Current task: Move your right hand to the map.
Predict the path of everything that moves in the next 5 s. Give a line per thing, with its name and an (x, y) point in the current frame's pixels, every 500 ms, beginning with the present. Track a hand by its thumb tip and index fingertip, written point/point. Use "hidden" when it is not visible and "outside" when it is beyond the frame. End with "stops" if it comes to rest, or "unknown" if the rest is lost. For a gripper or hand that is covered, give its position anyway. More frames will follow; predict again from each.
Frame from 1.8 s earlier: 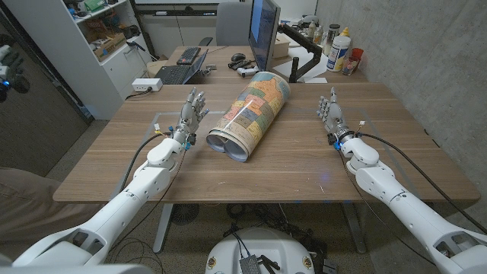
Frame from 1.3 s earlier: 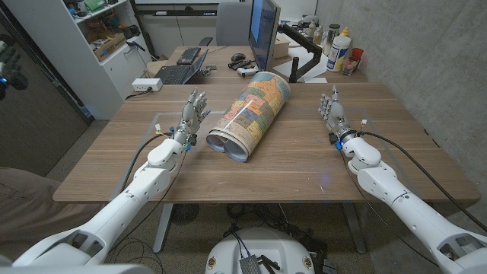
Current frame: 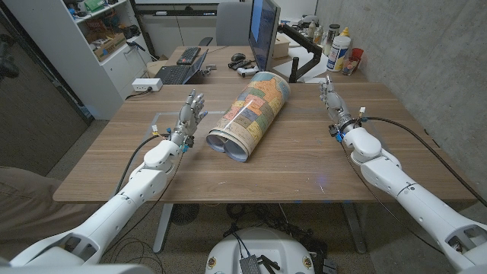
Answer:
right robot hand: (327, 76)/(321, 84) (324, 73)/(319, 79) (320, 70)/(317, 75) (312, 70)/(313, 68) (303, 70)/(305, 66) (293, 71)/(297, 66) (283, 73)/(289, 65) (277, 75)/(282, 65) (272, 78)/(276, 66) (267, 82)/(271, 68) (261, 85)/(264, 70)

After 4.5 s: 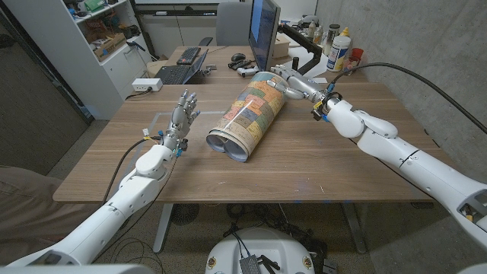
left robot hand: (186, 90)/(195, 94) (185, 91)/(194, 94) (183, 91)/(192, 93) (183, 91)/(192, 93) (181, 89)/(191, 92) (181, 91)/(192, 93) (181, 91)/(191, 94) (179, 92)/(190, 95) (178, 93)/(189, 96) stops
right robot hand: (267, 82)/(271, 68) (261, 85)/(264, 70) (257, 88)/(260, 71) (254, 89)/(256, 72) (250, 91)/(253, 74) (249, 93)/(251, 75) (249, 93)/(251, 76) (247, 96)/(249, 78) (244, 98)/(247, 80) (241, 99)/(244, 83) (238, 102)/(241, 86)

